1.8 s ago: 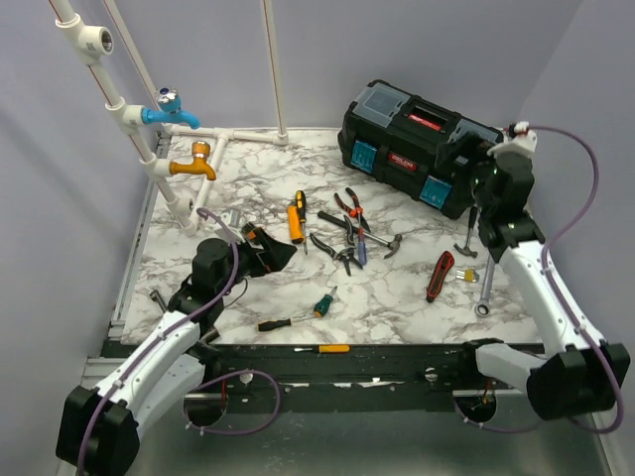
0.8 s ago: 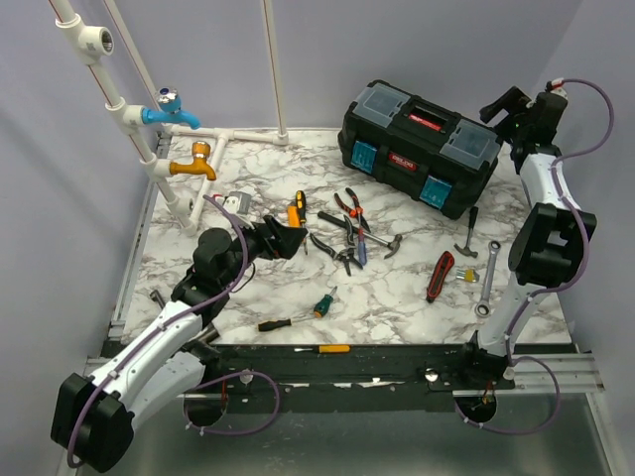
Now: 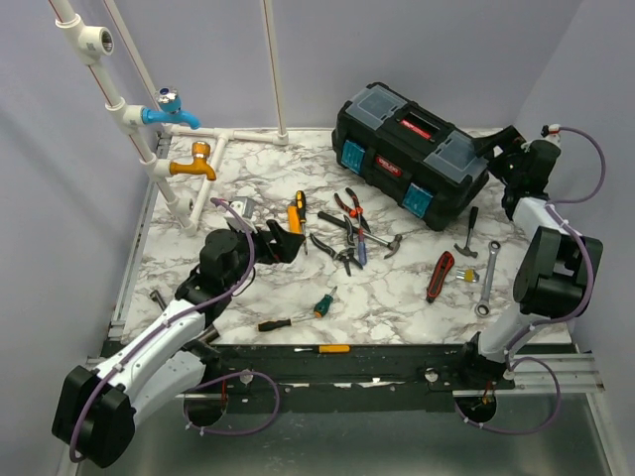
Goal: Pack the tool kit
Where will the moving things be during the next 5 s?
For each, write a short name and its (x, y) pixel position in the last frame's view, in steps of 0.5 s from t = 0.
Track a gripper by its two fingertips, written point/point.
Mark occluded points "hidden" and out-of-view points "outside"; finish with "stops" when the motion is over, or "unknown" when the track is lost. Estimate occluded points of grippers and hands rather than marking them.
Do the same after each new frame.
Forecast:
black toolbox with blue latches: (410, 156) (401, 160) (389, 172) (388, 174) (388, 174) (388, 173) (389, 172) (389, 170) (385, 169) (382, 170) (380, 171)
claw hammer with black grip: (362, 232) (362, 232) (345, 237) stops
black and grey wire stripper pliers: (336, 247) (336, 247) (325, 251) stops
large blue and red screwdriver: (361, 239) (361, 239) (346, 245) stops
robot's left gripper: (277, 233)/(304, 236) (288, 231)/(314, 232) (320, 223)/(339, 214) (351, 227)/(359, 210) (369, 221)/(373, 202) (369, 217)/(372, 202) (365, 214)/(370, 198) (362, 209)/(371, 192) (356, 209)/(370, 194) (346, 204)/(363, 194) (318, 241)/(337, 227)
robot's right gripper: (472, 141)/(490, 160) (459, 144)/(478, 162) (431, 169)/(452, 184) (433, 172)/(455, 188) (429, 171)/(451, 187) (425, 172)/(452, 186) (420, 170)/(453, 179) (419, 167)/(452, 177) (413, 166)/(447, 175) (406, 167)/(441, 174) (403, 167)/(437, 175)

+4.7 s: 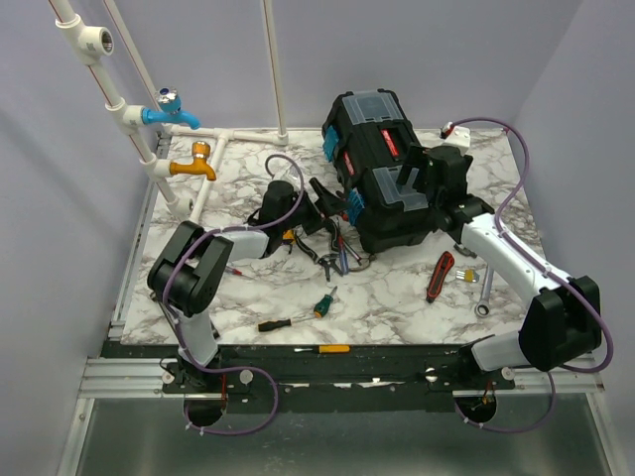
robot's left gripper: (332, 220)/(349, 205) (302, 221)/(325, 212) (272, 245)/(295, 235) (321, 232)/(336, 222) (341, 218)/(349, 205) (356, 213)/(358, 197) (355, 190)/(355, 190) (357, 198)/(358, 183) (337, 212)/(350, 195) (322, 215)/(343, 199) (346, 208)/(359, 189)
robot's right gripper: (403, 167)/(437, 175) (404, 167)/(438, 175) (405, 167)/(438, 176) (415, 171)/(442, 182) (415, 171)/(436, 181) (416, 169)/(434, 180) (425, 164)/(442, 174) (422, 164)/(439, 174) (413, 169)/(432, 179) stops

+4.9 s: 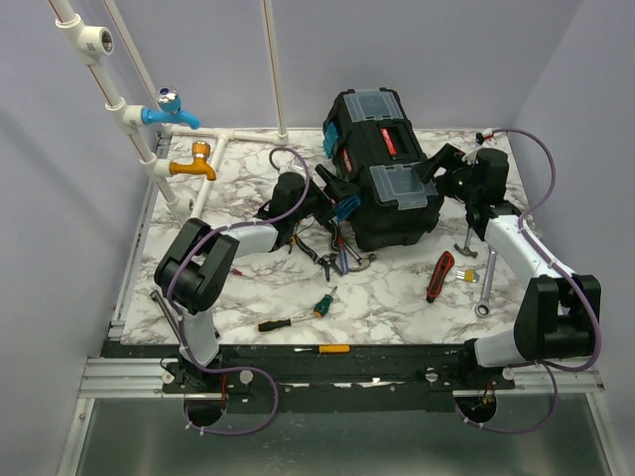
robot's left gripper: (345, 207)/(359, 189) (344, 204)/(355, 188) (328, 201)/(345, 188) (321, 184)/(351, 175) (326, 203)/(357, 195) (330, 204)/(359, 197) (329, 198)/(338, 197) (300, 220)/(328, 209) (323, 214)/(339, 198) (336, 212)/(349, 196) (339, 212)/(350, 196)

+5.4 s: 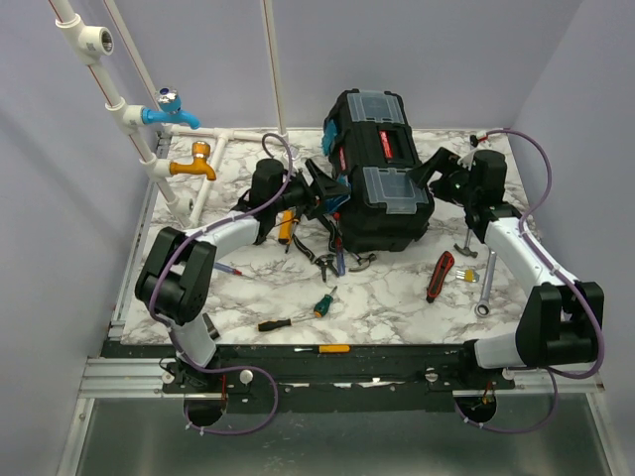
black toolbox with blue latches: (378, 170) (376, 171) (375, 171) (375, 172) (376, 172) (377, 172) (380, 174) (385, 175) (390, 174) stops
robot's left gripper: (337, 203)/(348, 189) (332, 202)/(343, 186) (315, 194)/(326, 181) (313, 205)/(334, 190) (329, 207)/(343, 193) (329, 211)/(343, 196) (334, 219)/(346, 204) (347, 218)/(352, 203) (356, 222)/(360, 208) (358, 218)/(362, 206) (352, 208)/(357, 198)
robot's right gripper: (410, 174)/(432, 184) (407, 175)/(429, 185) (407, 175)/(429, 185) (406, 174)/(428, 184) (379, 169)/(384, 169) (351, 189)/(358, 188) (338, 197)/(359, 194) (336, 200)/(372, 197) (339, 201)/(374, 199) (341, 198)/(375, 198) (358, 181)/(394, 183)

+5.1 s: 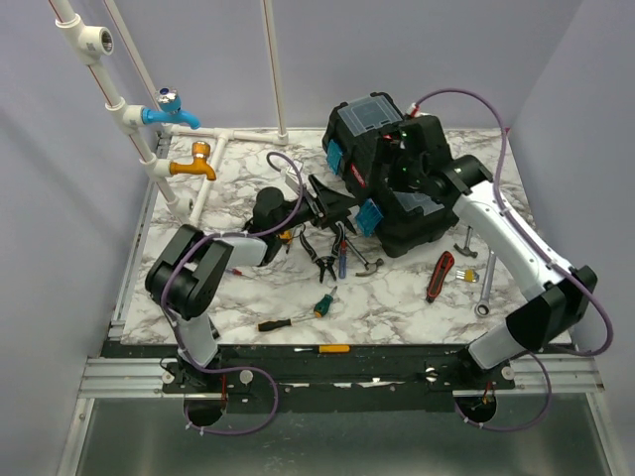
robot's left gripper: (349, 209)/(355, 199) (326, 218)/(344, 206) (335, 227)/(356, 216) (335, 209)/(364, 201) (336, 178)/(368, 179) (341, 193)/(371, 194) (338, 239)/(361, 228) (359, 225)/(369, 210) (356, 227)/(368, 210) (352, 235)/(366, 216) (363, 223)/(376, 206)
robot's right gripper: (368, 179)/(403, 183) (401, 198)/(435, 205) (407, 221)/(439, 229) (397, 265)/(411, 271) (384, 260)/(384, 260) (366, 258)/(366, 258) (406, 145)/(443, 153) (419, 165)/(448, 176) (418, 164)/(445, 175) stops

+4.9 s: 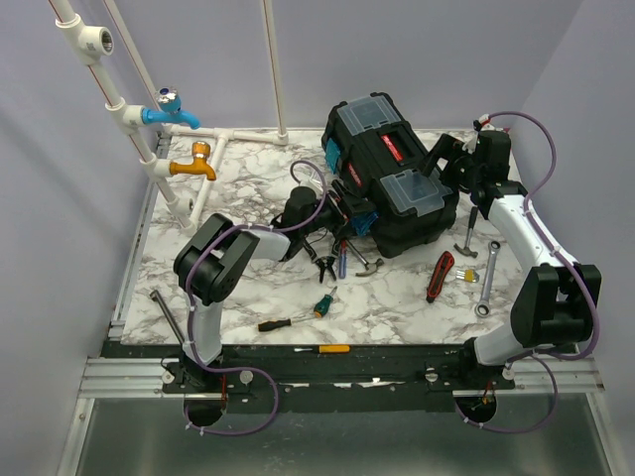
robot's left gripper: (363, 223)/(375, 206) (363, 222)/(375, 207) (363, 214)/(373, 200) (358, 212)/(364, 198) (361, 200)/(363, 189) (352, 205)/(354, 195) (350, 205)/(353, 197) (336, 213)/(344, 201) (333, 225)/(333, 225) (354, 217)/(354, 217) (325, 199)/(325, 199)
robot's right gripper: (415, 165)/(441, 176) (415, 165)/(441, 176) (415, 166)/(440, 177) (413, 165)/(436, 179) (421, 149)/(448, 161) (378, 172)/(405, 177) (363, 178)/(388, 181) (370, 173)/(397, 176) (376, 172)/(402, 176) (379, 170)/(406, 174) (381, 171)/(407, 175)

